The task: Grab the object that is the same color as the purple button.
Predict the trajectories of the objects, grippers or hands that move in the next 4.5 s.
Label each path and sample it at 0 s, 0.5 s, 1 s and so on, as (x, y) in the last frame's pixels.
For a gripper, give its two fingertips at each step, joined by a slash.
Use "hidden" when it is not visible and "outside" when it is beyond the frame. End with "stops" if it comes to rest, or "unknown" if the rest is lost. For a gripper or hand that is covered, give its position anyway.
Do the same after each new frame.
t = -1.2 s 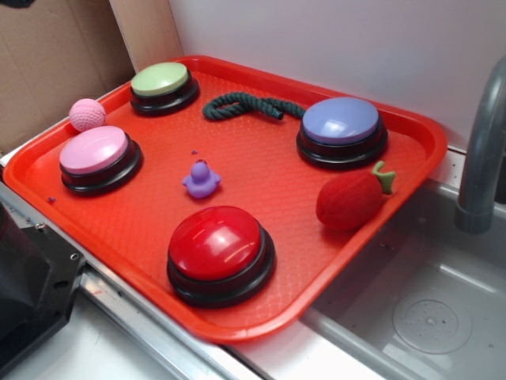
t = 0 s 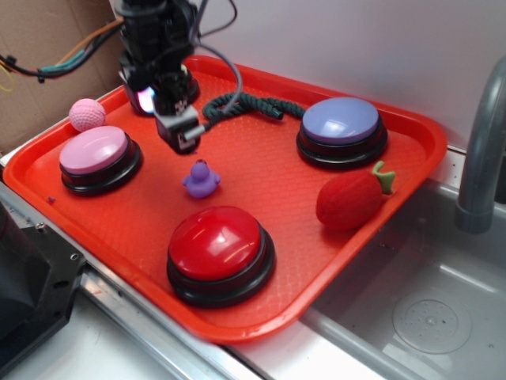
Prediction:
purple rubber duck: (202, 180) (204, 182) (208, 181) (215, 179) (221, 179) hidden hidden hidden hidden hidden
robot's right gripper: (152, 115)/(182, 146) (174, 160)/(198, 190) (190, 183)/(211, 217) (179, 147)/(204, 184) (187, 147)/(213, 181) (217, 172)/(243, 204) (224, 184)/(246, 215) (232, 196)/(247, 219) (206, 162)/(223, 184) (146, 80)/(169, 97)

